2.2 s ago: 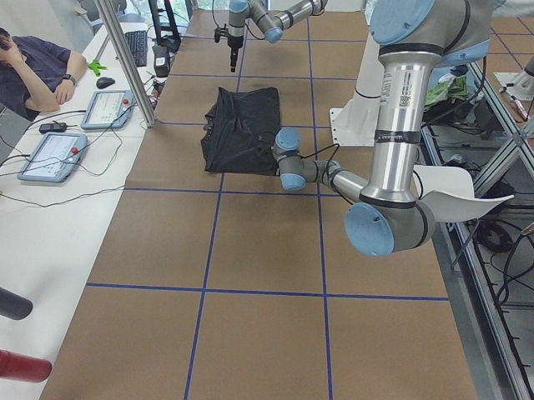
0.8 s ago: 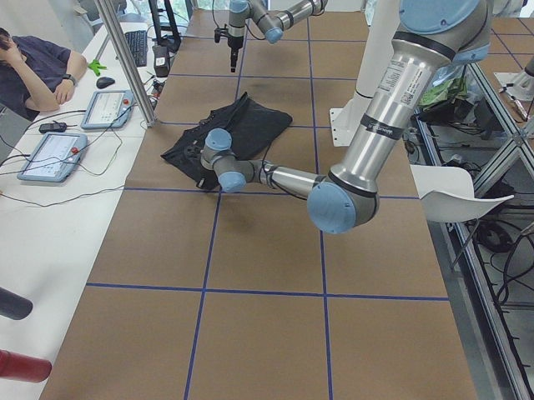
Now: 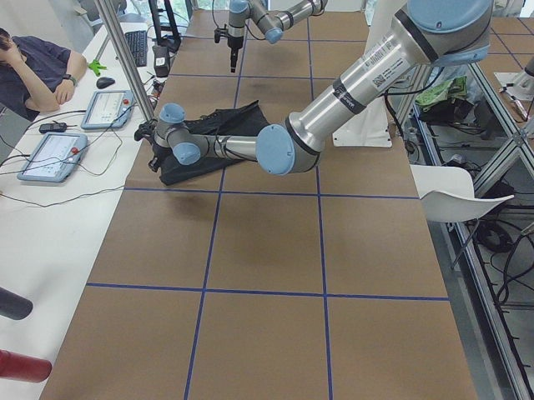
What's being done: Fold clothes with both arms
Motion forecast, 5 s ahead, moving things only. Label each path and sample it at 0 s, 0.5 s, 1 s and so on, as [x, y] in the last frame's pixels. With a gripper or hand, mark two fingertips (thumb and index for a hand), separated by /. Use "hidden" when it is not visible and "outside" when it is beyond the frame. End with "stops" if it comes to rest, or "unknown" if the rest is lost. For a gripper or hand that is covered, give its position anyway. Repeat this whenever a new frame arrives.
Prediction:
black T-shirt: [215, 142] [215, 140] [215, 140] [215, 139] [215, 139] [215, 139] [215, 139] [215, 139] [228, 136] [244, 132] [252, 130]
robot's left gripper: [156, 171]/[159, 167] [149, 172]/[163, 159] [162, 179]/[175, 163] [168, 185]/[180, 167] [172, 188]/[184, 170] [176, 190]/[187, 172] stops
robot's right gripper: [233, 72]/[234, 62] [233, 75]/[234, 65] [227, 90]/[229, 82] [228, 103]/[232, 96] [234, 111]/[239, 103] [237, 113]/[240, 106] [238, 112]/[239, 108] [237, 110]/[237, 109] [247, 106]/[247, 105] [276, 105]/[276, 104] [286, 103]/[286, 102]

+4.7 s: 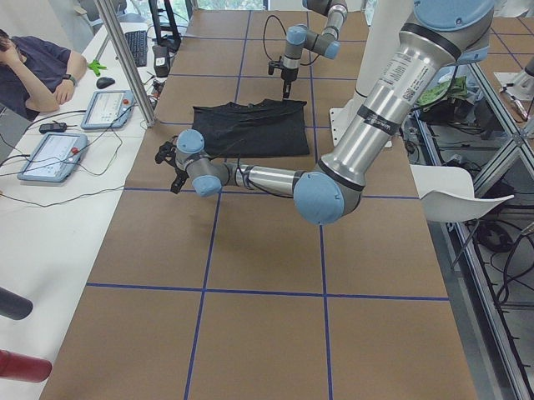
robot's right gripper: [283, 103]/[283, 103] [286, 103]/[286, 101] [283, 109]/[282, 101] [287, 116]/[286, 109] [291, 115]/[290, 110] [295, 113]/[294, 108] [296, 112]/[295, 109] [297, 114]/[296, 109] [296, 112]/[296, 111] [294, 109]/[294, 109] [297, 98]/[297, 98]

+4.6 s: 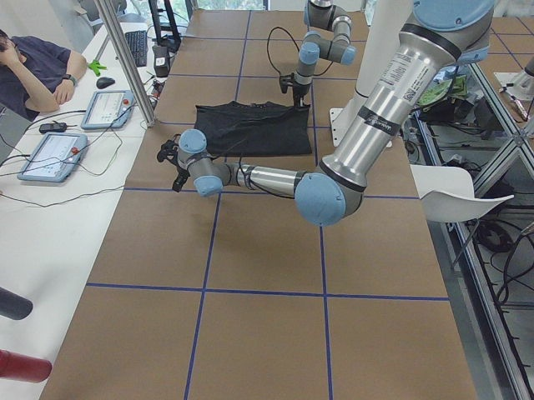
human hand on the left: [4, 46]/[1, 38] [7, 43]/[2, 37] [10, 41]/[3, 36] [10, 39]/[4, 34] [4, 41]/[4, 31] [6, 45]/[4, 37] [8, 50]/[4, 43] [10, 54]/[3, 49] stops
robot's left gripper: [179, 188]/[190, 171] [179, 187]/[190, 170] [179, 187]/[190, 170] [185, 179]/[194, 161] [228, 162]/[233, 143] [278, 151]/[278, 131] [304, 150]/[299, 132] [308, 151]/[303, 135] [308, 147]/[305, 137] [307, 144]/[307, 141] [307, 142]/[307, 142]
robot's right gripper: [294, 108]/[294, 108] [298, 97]/[298, 97] [300, 96]/[300, 95] [290, 93]/[290, 85] [281, 89]/[283, 79] [281, 87]/[282, 79] [280, 87]/[282, 79] [280, 86]/[282, 79] [280, 86]/[282, 79] [280, 87]/[282, 79] [280, 92]/[283, 84]

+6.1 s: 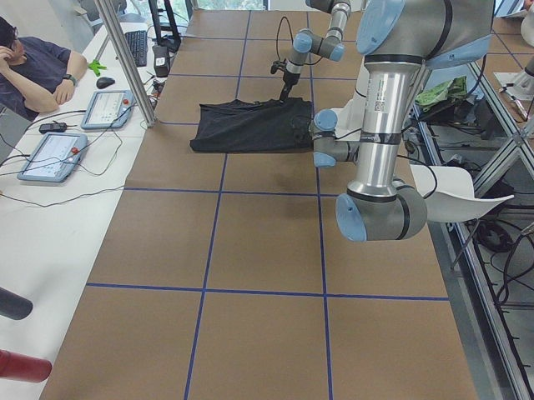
black T-shirt: [256, 127] [256, 127] [256, 127] [256, 127] [256, 127] [256, 127] [258, 126] [266, 122] [274, 119] [279, 116] [268, 119]
human hand on the left: [10, 57]/[11, 50] [11, 54]/[11, 47] [12, 52]/[12, 45] [13, 51]/[15, 45] [15, 51]/[19, 46] stops
robot's left gripper: [308, 141]/[308, 141] [308, 141]/[308, 141] [308, 140]/[308, 140] [308, 139]/[308, 139] [308, 139]/[308, 139] [308, 139]/[308, 139] [308, 140]/[308, 139] [310, 137]/[310, 137] [322, 125]/[322, 125] [328, 112]/[328, 112] [303, 106]/[303, 105]
robot's right gripper: [280, 105]/[285, 97] [283, 106]/[286, 101] [284, 107]/[287, 101] [285, 107]/[287, 102] [285, 107]/[287, 102] [285, 107]/[287, 103] [286, 105]/[286, 105] [289, 102]/[289, 102] [305, 92]/[306, 92] [309, 82]/[309, 82] [292, 82]/[293, 82]

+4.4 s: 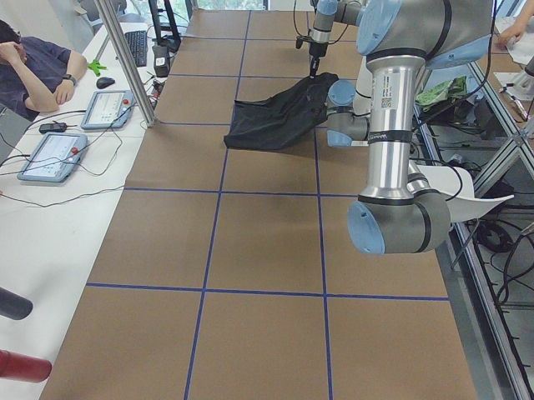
black T-shirt: [281, 116] [269, 119] [264, 119] [261, 119] [257, 120] [254, 121] [251, 121] stops
robot's left gripper: [330, 113]/[330, 113] [308, 106]/[308, 106] [280, 109]/[280, 109] [259, 114]/[259, 114] [242, 122]/[242, 121] [231, 131]/[231, 130] [224, 134]/[224, 121] stops
robot's right gripper: [311, 83]/[311, 82] [295, 81]/[295, 81] [280, 86]/[280, 86] [270, 90]/[270, 89] [259, 93]/[259, 93] [249, 96]/[249, 96] [236, 95]/[240, 89] [242, 87]/[249, 78] [267, 104]/[271, 94] [266, 111]/[267, 108] [247, 107]/[247, 107]

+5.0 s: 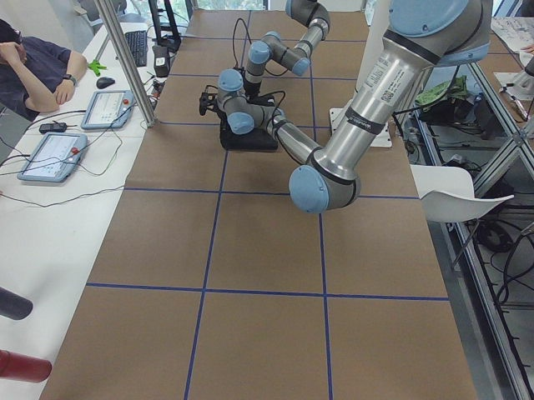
human hand on the left: [17, 52]/[22, 47] [16, 52]/[17, 49] [15, 52]/[11, 52] stops
robot's left gripper: [223, 137]/[226, 119] [223, 136]/[226, 118] [223, 137]/[226, 119] [215, 152]/[222, 135] [197, 183]/[211, 167] [194, 227]/[210, 207] [202, 258]/[216, 234] [217, 276]/[230, 250] [234, 282]/[244, 254] [242, 289]/[250, 260] [244, 287]/[254, 258]
robot's right gripper: [249, 107]/[249, 107] [223, 98]/[223, 98] [216, 89]/[217, 89] [223, 77]/[225, 68] [242, 48]/[240, 39] [257, 21]/[253, 13] [274, 9]/[272, 2] stops

